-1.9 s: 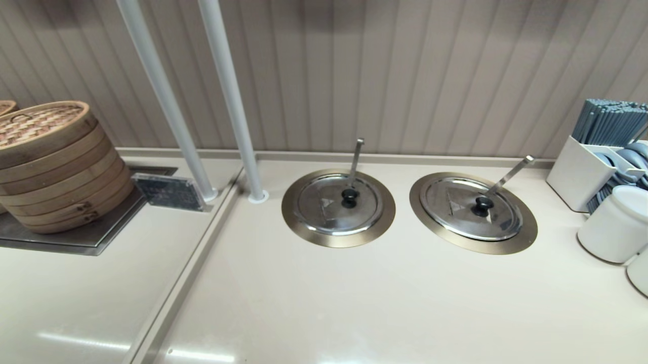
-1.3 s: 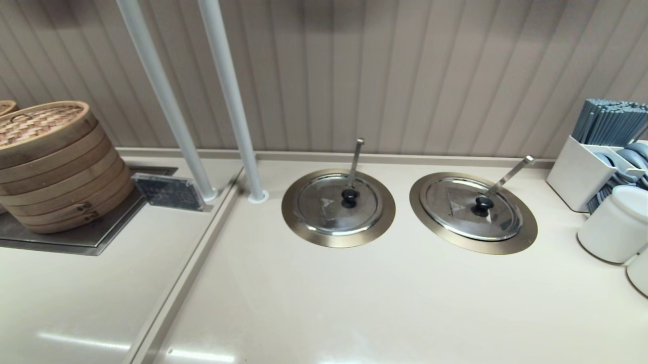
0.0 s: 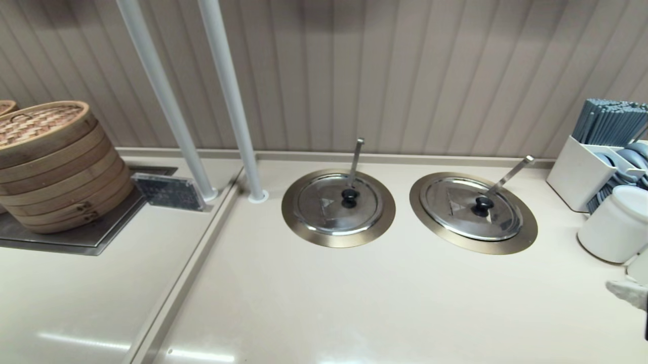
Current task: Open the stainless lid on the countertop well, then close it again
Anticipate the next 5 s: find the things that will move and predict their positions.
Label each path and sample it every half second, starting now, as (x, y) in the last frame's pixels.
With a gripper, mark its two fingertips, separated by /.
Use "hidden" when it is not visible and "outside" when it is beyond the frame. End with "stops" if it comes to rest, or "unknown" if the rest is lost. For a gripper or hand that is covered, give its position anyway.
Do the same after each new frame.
robot's right gripper: (613, 285)/(614, 285) (521, 230)/(522, 230) (503, 199)/(506, 199) (482, 200)/(509, 201) (470, 191)/(501, 194) (467, 194)/(497, 197) (465, 196)/(495, 199) (461, 196)/(491, 200) (462, 191)/(492, 195) (466, 191)/(496, 196) (464, 197)/(494, 202)

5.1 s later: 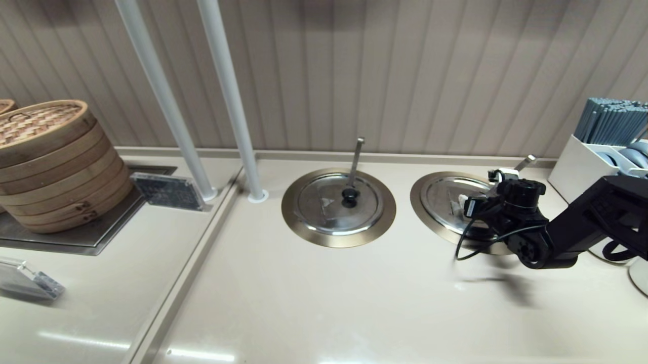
long-handled steel ladle: (507, 178) (507, 178) (507, 178) (507, 178) (507, 178) (500, 175) (497, 174) (494, 176) (491, 177) stops
robot's right gripper: (462, 198)/(492, 202) (459, 195)/(489, 199) (458, 188)/(488, 192) (447, 181)/(477, 184) (432, 177)/(462, 179) (412, 181)/(442, 182) (406, 178)/(437, 178) (403, 174)/(437, 174) (475, 156)/(509, 161) (478, 174)/(510, 179) (474, 173)/(503, 178)

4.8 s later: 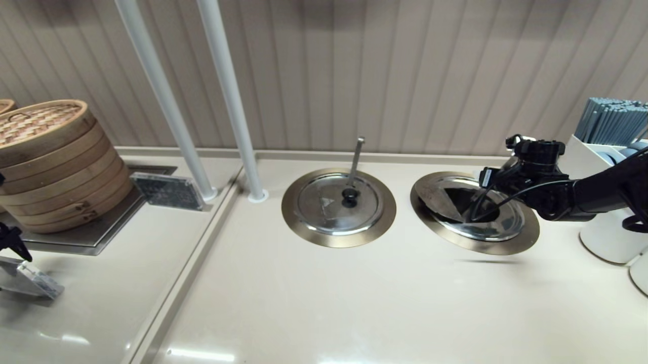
long-handled steel ladle: (488, 179) (487, 179) (487, 179) (488, 178) (492, 174) (495, 167) (494, 164) (495, 168) (501, 171) (506, 168) (490, 164)
clear acrylic sign holder: (25, 279) (10, 278) (0, 272) hidden hidden hidden hidden hidden hidden hidden hidden
robot's right gripper: (476, 173)/(506, 179) (471, 170)/(499, 175) (472, 173)/(492, 177) (483, 174)/(484, 174) (491, 167)/(492, 168) (498, 156)/(498, 156) (495, 152)/(496, 152) (486, 159)/(487, 159) (500, 164)/(501, 165) (505, 156)/(506, 156) (482, 150)/(483, 150)

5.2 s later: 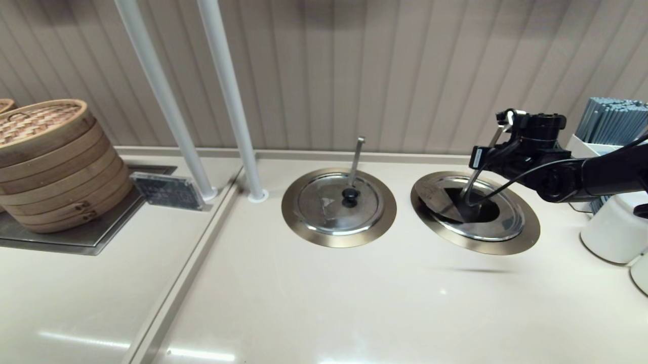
long-handled steel ladle: (482, 165) (514, 173) (520, 163) (476, 162) (504, 171) (506, 161) (482, 167) (487, 171) (487, 172) (488, 175) (494, 180)
robot's right gripper: (479, 154)/(479, 154) (509, 165)/(510, 165) (514, 149)/(515, 149) (471, 150)/(472, 150) (498, 161)/(499, 161) (502, 146)/(502, 146) (481, 154)/(482, 154) (485, 158)/(485, 158) (483, 159)/(494, 160) (475, 161)/(504, 163) (468, 176)/(504, 178)

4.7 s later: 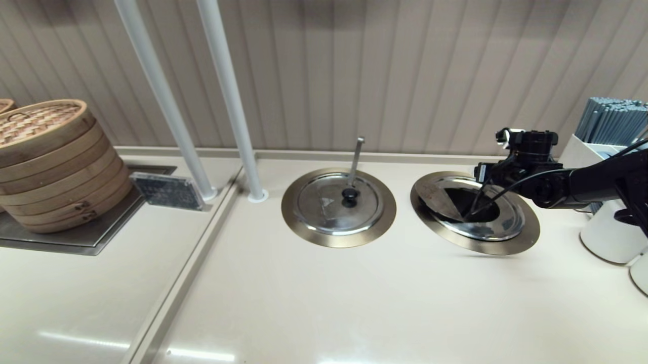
long-handled steel ladle: (488, 177) (499, 183) (505, 184) (510, 185) stops
robot's right gripper: (470, 169)/(503, 171) (472, 179)/(511, 182) (465, 170)/(508, 172) (446, 189)/(492, 180) (432, 210)/(479, 195) (414, 224)/(457, 207) (419, 221)/(461, 205) (430, 212)/(473, 196) (439, 205)/(483, 190) (462, 190)/(509, 177) (508, 174)/(562, 165)

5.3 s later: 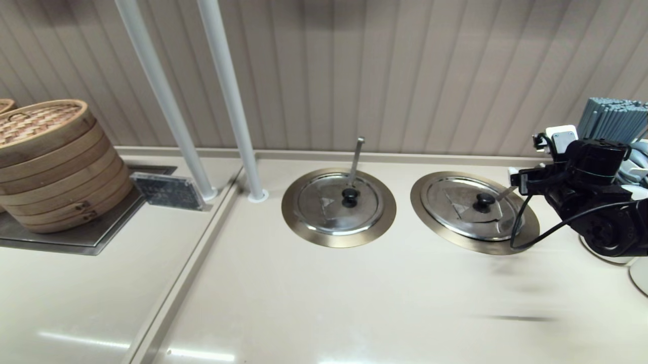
robot's right gripper: (512, 171)/(567, 166) (491, 188)/(538, 197) (493, 185)/(536, 196) (485, 171)/(524, 182) (477, 166)/(514, 175) (463, 172)/(498, 180) (452, 173)/(487, 180) (465, 177)/(501, 186) (476, 187)/(515, 198) (499, 171)/(544, 184) (522, 171)/(572, 186)

